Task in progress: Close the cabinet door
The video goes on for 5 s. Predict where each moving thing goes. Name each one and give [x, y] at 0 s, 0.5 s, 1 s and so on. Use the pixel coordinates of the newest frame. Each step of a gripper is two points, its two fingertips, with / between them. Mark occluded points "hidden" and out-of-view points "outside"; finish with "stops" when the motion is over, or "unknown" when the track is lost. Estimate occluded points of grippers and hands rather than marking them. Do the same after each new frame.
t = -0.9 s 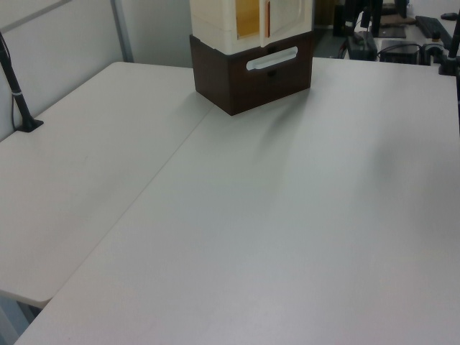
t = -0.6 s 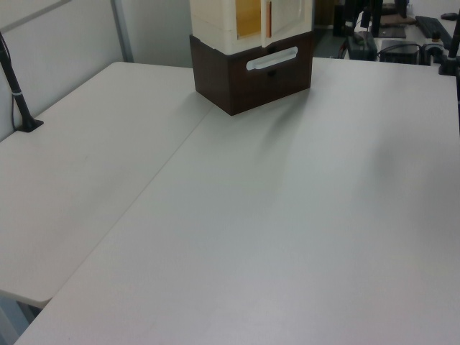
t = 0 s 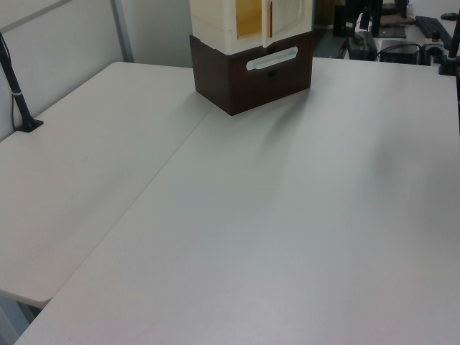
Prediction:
cream cabinet door with brown handle: [285, 16] [285, 16] [285, 16] [284, 15] [274, 13] stops
gripper: [363, 27]/[350, 34] [346, 25]/[343, 28] [314, 13]/[314, 13] outside outside outside outside outside outside outside [287, 31]/[284, 32]

